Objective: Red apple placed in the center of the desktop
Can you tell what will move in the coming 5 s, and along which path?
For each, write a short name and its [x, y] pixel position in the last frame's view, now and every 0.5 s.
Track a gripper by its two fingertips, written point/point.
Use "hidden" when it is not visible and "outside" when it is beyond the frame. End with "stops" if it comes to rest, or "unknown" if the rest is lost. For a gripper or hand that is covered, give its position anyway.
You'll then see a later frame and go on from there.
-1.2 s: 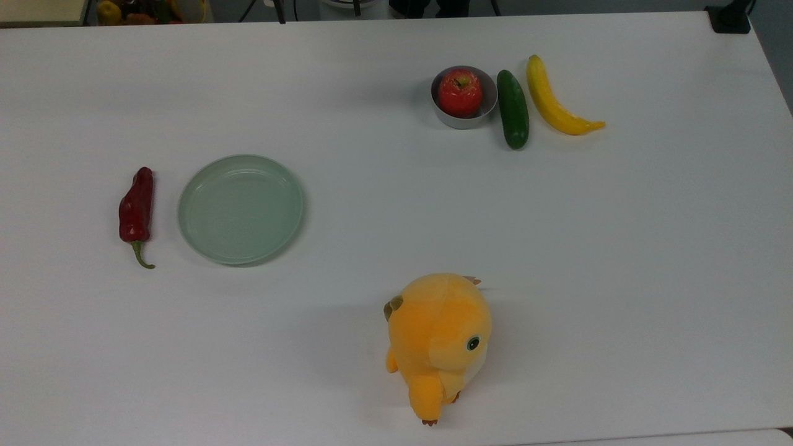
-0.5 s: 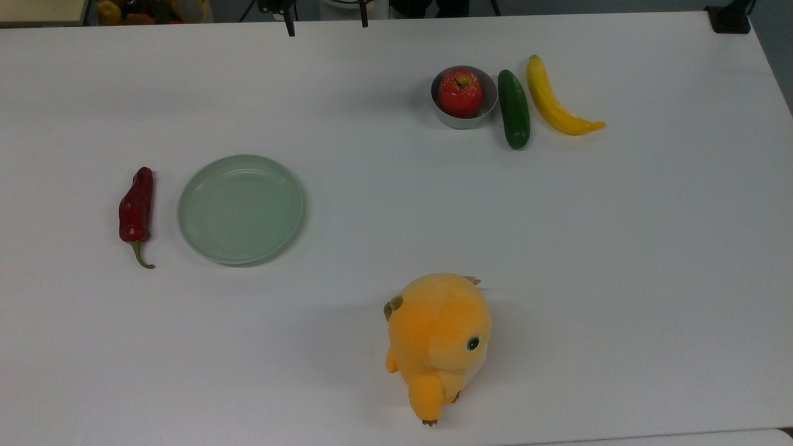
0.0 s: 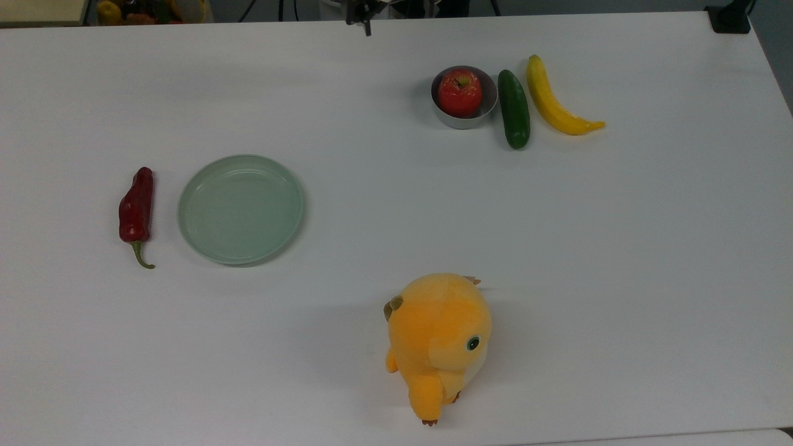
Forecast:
red apple: [460, 93] [460, 93] [460, 93] [460, 93] [462, 94] [462, 93] [460, 86] [451, 71] [422, 81] [382, 131] [373, 158]
gripper: [370, 30]/[426, 14] [406, 53]/[454, 34] [438, 84]/[480, 64] [445, 88]/[485, 67] [447, 93]/[481, 75] [447, 93]/[476, 78] [447, 84]/[478, 68] [433, 66]/[469, 51] [397, 75]/[440, 62] [360, 129]/[401, 116] [350, 155]/[390, 142]

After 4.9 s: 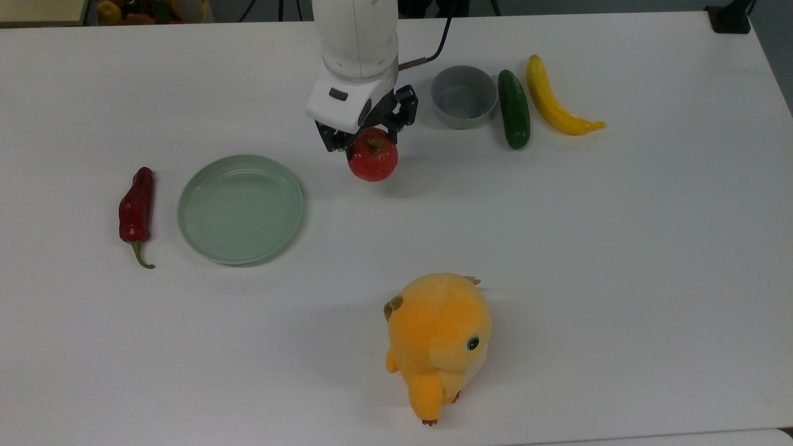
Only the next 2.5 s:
red apple: [373, 155] [372, 182] stops
gripper: [351, 152]/[391, 139] [352, 180]/[389, 168] [352, 184]/[389, 172] [345, 185]/[395, 168] [331, 166]/[386, 154] [286, 46]/[351, 47]

